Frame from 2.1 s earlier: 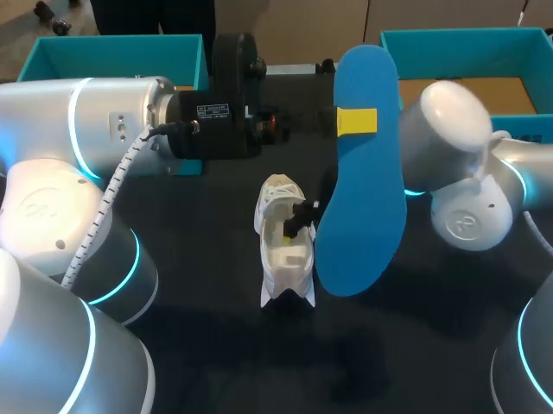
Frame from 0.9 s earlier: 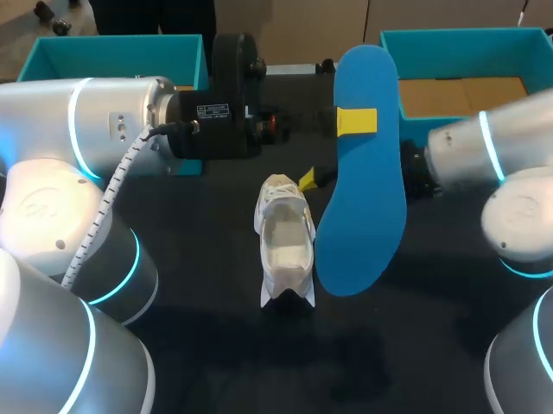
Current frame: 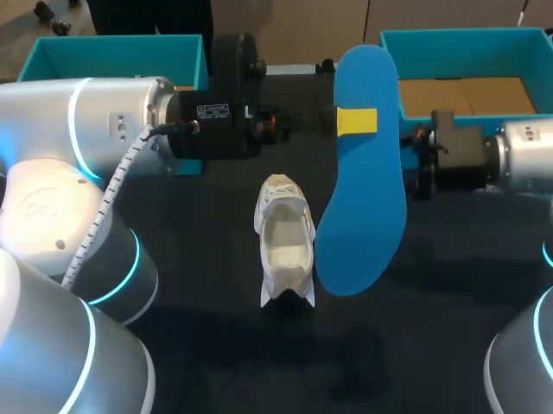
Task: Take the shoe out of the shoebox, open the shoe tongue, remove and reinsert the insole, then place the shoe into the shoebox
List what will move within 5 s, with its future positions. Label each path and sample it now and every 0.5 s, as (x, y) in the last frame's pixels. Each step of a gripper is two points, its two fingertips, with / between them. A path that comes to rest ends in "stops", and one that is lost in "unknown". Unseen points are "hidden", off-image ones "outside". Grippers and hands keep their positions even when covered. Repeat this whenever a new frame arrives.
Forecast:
blue and black insole: (365, 175) (365, 175) (358, 185) (319, 174) (294, 159) (288, 147) (287, 153) (283, 164) (281, 180) (291, 192) (304, 196)
robot's left gripper: (377, 120)/(377, 120) (377, 120)/(377, 120) (378, 148)/(377, 150) (331, 151)/(330, 154) (293, 153)/(292, 156) (287, 142)/(286, 146) (287, 147)/(286, 150) (286, 165)/(286, 168) (283, 196)/(283, 197) (294, 212)/(293, 214) (308, 219)/(307, 220)
robot's right gripper: (349, 151)/(354, 185) (360, 150)/(359, 185) (361, 151)/(360, 185) (360, 150)/(360, 185) (361, 150)/(360, 185) (360, 150)/(360, 184) (361, 150)/(360, 184) (361, 150)/(360, 185) (360, 150)/(359, 184) (359, 151)/(358, 185) (343, 150)/(343, 186)

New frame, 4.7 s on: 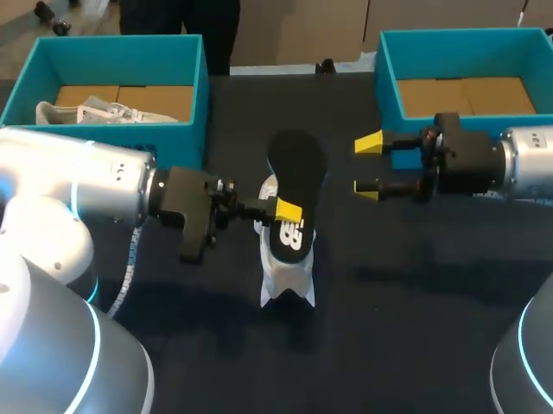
blue and black insole: (296, 195) (309, 198) (319, 196) (325, 193) (328, 194) (327, 198) (327, 203) (328, 207) (328, 211) stops
robot's left gripper: (299, 216)/(298, 217) (315, 221)/(314, 222) (326, 222)/(325, 223) (331, 223)/(331, 224) (327, 219)/(321, 228) (313, 199)/(293, 223) (310, 181)/(280, 208) (314, 169)/(271, 196) (315, 168)/(262, 189) (320, 173)/(262, 188) (336, 164)/(277, 176)
robot's right gripper: (356, 150)/(355, 185) (335, 149)/(334, 185) (330, 161)/(330, 177) (330, 171)/(330, 172) (333, 174)/(333, 175) (331, 180)/(331, 182) (331, 187)/(331, 189) (331, 190)/(331, 191) (332, 193)/(332, 195) (331, 196)/(331, 197) (327, 197)/(327, 198)

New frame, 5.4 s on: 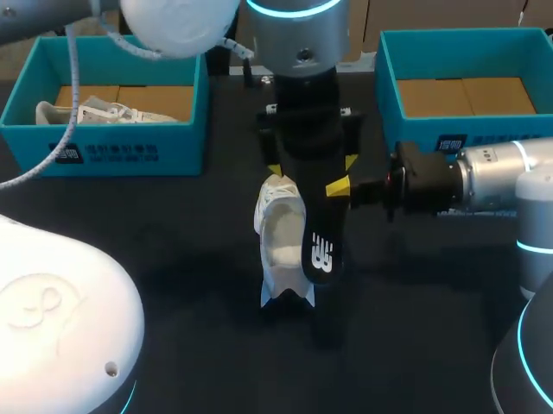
blue and black insole: (322, 212) (324, 213) (326, 213) (327, 213) (329, 214) (329, 213) (327, 211) (319, 211) (311, 214) (303, 217) (301, 220)
robot's left gripper: (341, 164)/(284, 172) (345, 164)/(287, 172) (347, 150)/(290, 167) (312, 155)/(262, 179) (283, 157)/(241, 188) (270, 158)/(241, 194) (263, 161)/(245, 199) (264, 167)/(254, 207) (277, 168)/(272, 207) (296, 176)/(294, 193) (307, 180)/(306, 189)
robot's right gripper: (326, 194)/(327, 195) (327, 193)/(327, 195) (328, 193)/(329, 195) (330, 196)/(331, 197) (332, 196)/(332, 197) (334, 196)/(334, 197) (333, 192)/(333, 193) (324, 191)/(324, 192) (314, 195)/(314, 196) (305, 198)/(305, 200) (304, 198)/(304, 199)

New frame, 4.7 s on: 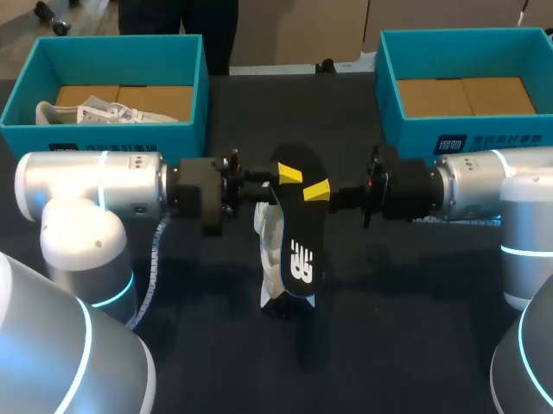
blue and black insole: (301, 218) (301, 222) (300, 226) (293, 223) (286, 220) (284, 220) (284, 220) (284, 220) (277, 220) (262, 221) (250, 225)
robot's left gripper: (301, 179)/(300, 189) (308, 183)/(307, 188) (308, 188)/(308, 191) (297, 183)/(297, 186) (291, 181)/(291, 184) (290, 182)/(290, 185) (290, 182)/(290, 185) (290, 182)/(290, 185) (287, 185)/(287, 189) (273, 200)/(273, 204) (270, 214)/(270, 218)
robot's right gripper: (304, 198)/(304, 199) (304, 198)/(304, 200) (312, 197)/(312, 211) (341, 199)/(342, 229) (345, 199)/(351, 230) (350, 199)/(360, 214) (363, 216)/(366, 208) (368, 218)/(364, 198) (368, 224)/(365, 186) (367, 231)/(368, 188) (371, 241)/(370, 196)

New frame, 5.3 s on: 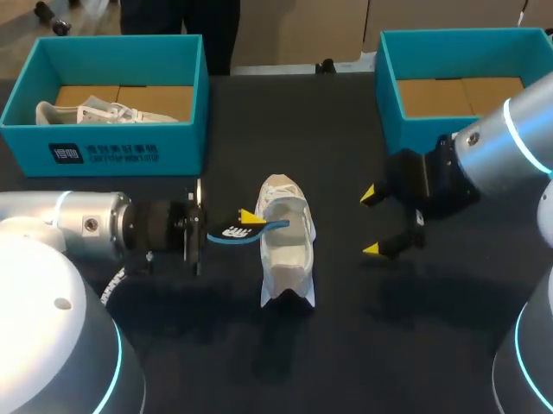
blue and black insole: (246, 230) (257, 238) (258, 237) (258, 248) (259, 260) (263, 259) (267, 258) (269, 257) (273, 254) (280, 252) (284, 253)
robot's left gripper: (266, 223)/(266, 227) (275, 232)/(275, 236) (276, 232)/(276, 235) (277, 244)/(277, 247) (279, 250)/(279, 254) (282, 249)/(282, 253) (285, 250)/(285, 253) (286, 249)/(286, 252) (287, 247)/(287, 251) (291, 245)/(291, 248) (293, 245)/(293, 248)
robot's right gripper: (369, 250)/(366, 206) (358, 258)/(353, 216) (351, 256)/(346, 213) (341, 260)/(336, 216) (335, 265)/(328, 222) (328, 265)/(319, 222) stops

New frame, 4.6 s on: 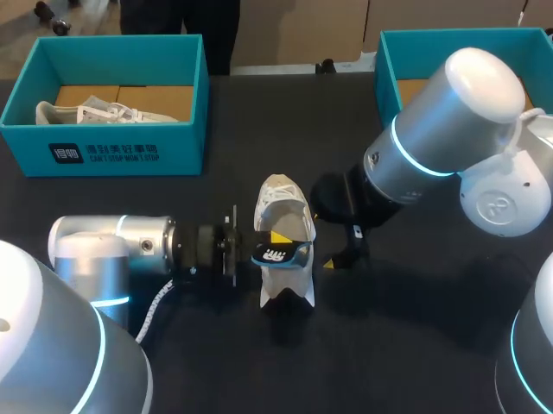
blue and black insole: (282, 252) (284, 253) (286, 254) (287, 254) (287, 254) (286, 251) (285, 249) (285, 248) (284, 246) (284, 241) (285, 236)
robot's left gripper: (291, 244)/(291, 247) (292, 245)/(293, 248) (292, 236)/(292, 252) (291, 234)/(291, 255) (283, 237)/(283, 257) (277, 247)/(276, 255) (276, 250)/(276, 252) (278, 246)/(278, 249) (281, 239)/(280, 258) (285, 247)/(285, 250) (283, 243)/(283, 246)

